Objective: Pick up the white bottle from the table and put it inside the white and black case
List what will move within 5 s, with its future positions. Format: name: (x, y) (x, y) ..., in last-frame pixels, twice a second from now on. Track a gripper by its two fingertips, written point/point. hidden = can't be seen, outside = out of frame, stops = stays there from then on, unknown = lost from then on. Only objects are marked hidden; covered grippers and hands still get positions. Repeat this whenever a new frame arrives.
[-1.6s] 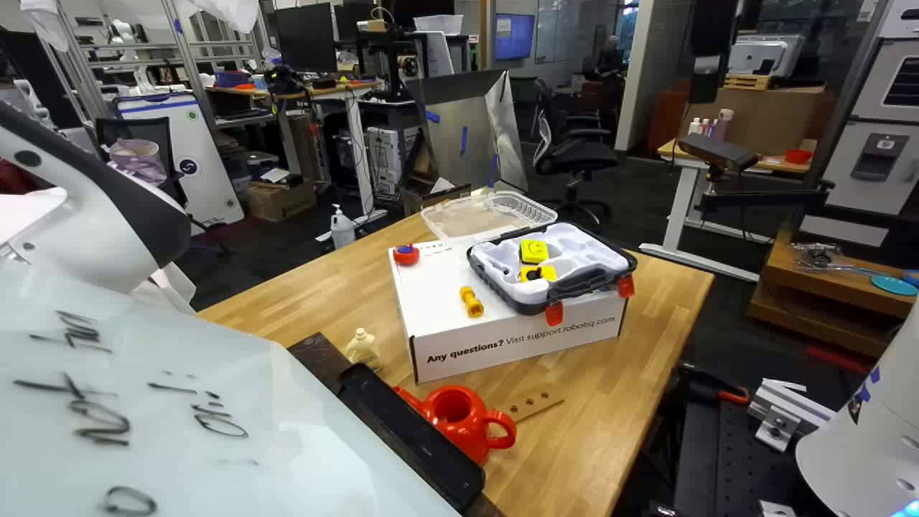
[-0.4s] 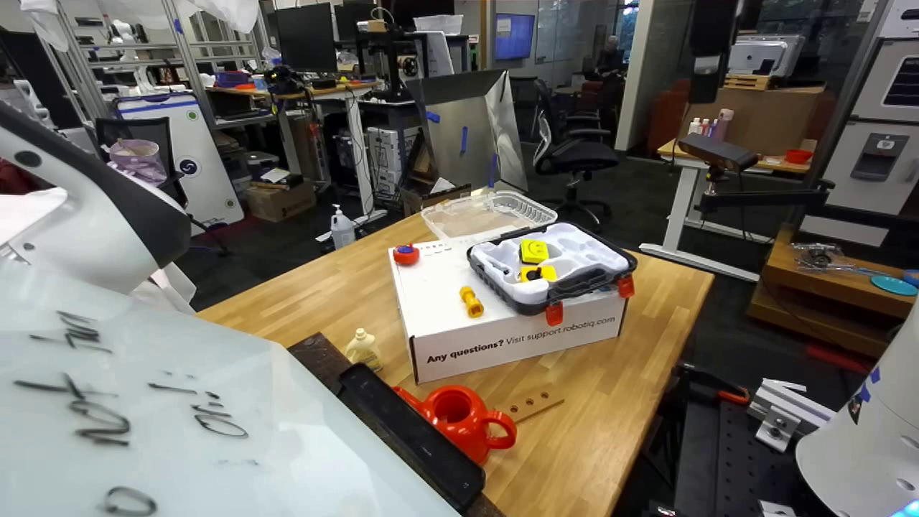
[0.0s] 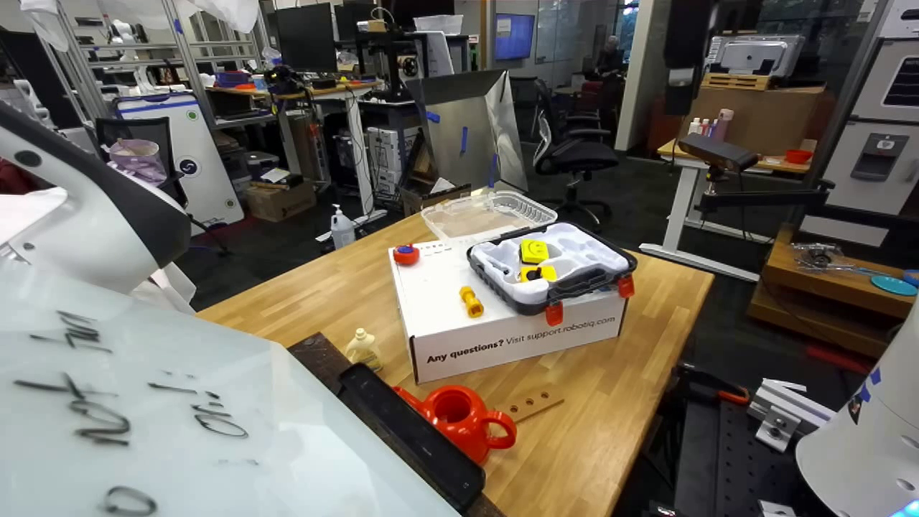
gripper: (682, 97)/(675, 112) (612, 108)/(599, 123) (611, 106)/(598, 121) (559, 121)/(544, 132) (459, 142)/(434, 161) (452, 140)/(426, 158) (441, 143)/(415, 161) (386, 176)/(363, 203) (360, 192)/(337, 222) (361, 194)/(339, 224) (370, 221)/(354, 251)

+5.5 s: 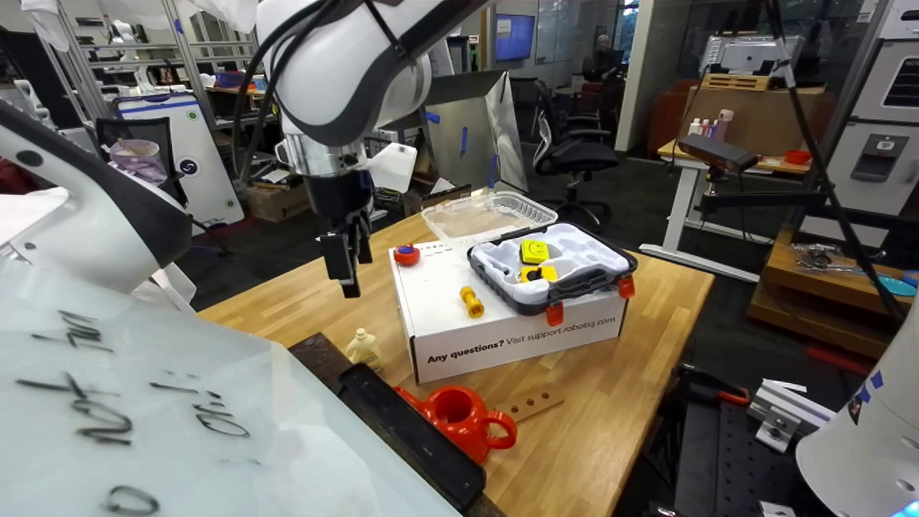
small white bottle: (363, 350) (363, 350) (363, 350) (363, 350) (363, 350) (363, 350) (363, 350) (363, 350) (362, 348) (360, 343) (360, 314)
gripper: (364, 262)/(354, 293) (360, 261)/(350, 292) (356, 270)/(349, 302) (362, 300)/(359, 333) (360, 312)/(358, 344) (361, 318)/(358, 349) (367, 324)/(364, 355) (370, 328)/(367, 359) (368, 335)/(365, 358) (367, 341)/(366, 351) (359, 304)/(357, 313)

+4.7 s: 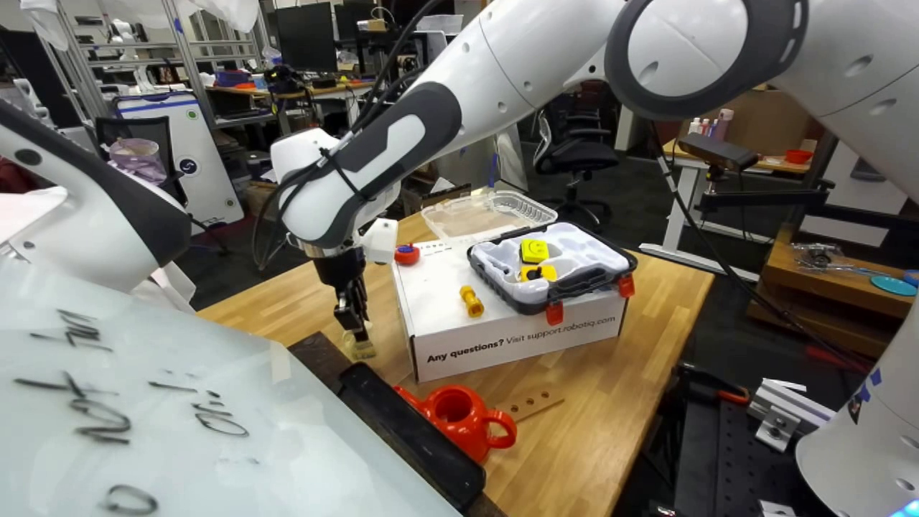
small white bottle: (359, 340) (361, 292) (377, 246) (418, 223) (453, 225) (472, 229) (486, 230) (493, 232) (500, 235) stops
gripper: (365, 328)/(363, 338) (357, 285)/(354, 295) (381, 232)/(374, 241) (423, 210)/(414, 219) (458, 215)/(448, 224) (475, 221)/(463, 229) (495, 221)/(483, 227) (500, 223)/(488, 229) (508, 226)/(496, 230) (506, 229)/(493, 233) (503, 233)/(489, 236)

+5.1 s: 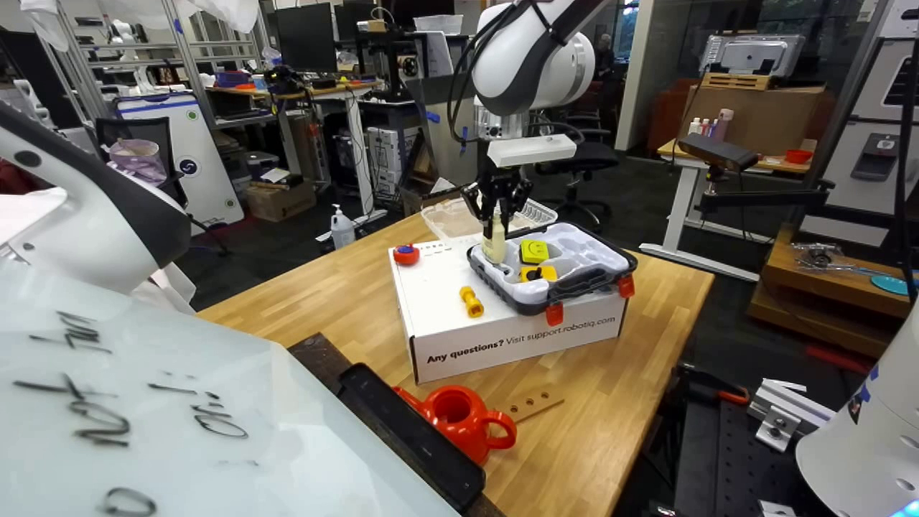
small white bottle: (494, 240) (498, 240) (511, 237) (511, 237) (511, 237) (510, 242) (513, 244) (507, 248) stops
gripper: (502, 232)/(489, 235) (507, 233)/(493, 236) (520, 228)/(506, 231) (520, 229)/(506, 232) (520, 229)/(506, 232) (518, 233)/(504, 236) (521, 233)/(508, 236) (514, 236)/(501, 239) (513, 244)/(501, 248) (515, 237)/(491, 243) (509, 210)/(470, 216)

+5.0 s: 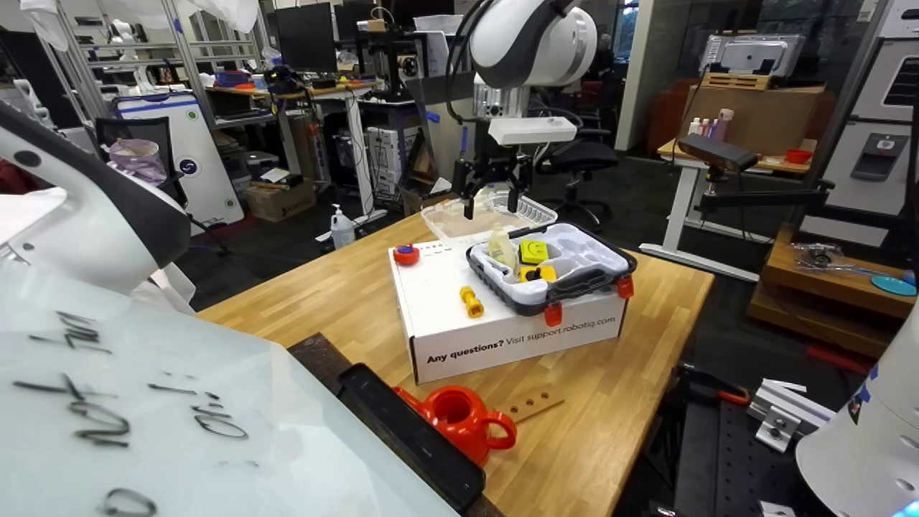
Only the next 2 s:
gripper: (509, 210)/(470, 216) (508, 216)/(466, 226) (535, 242)/(495, 257) (585, 253)/(553, 268) (585, 253)/(553, 268)

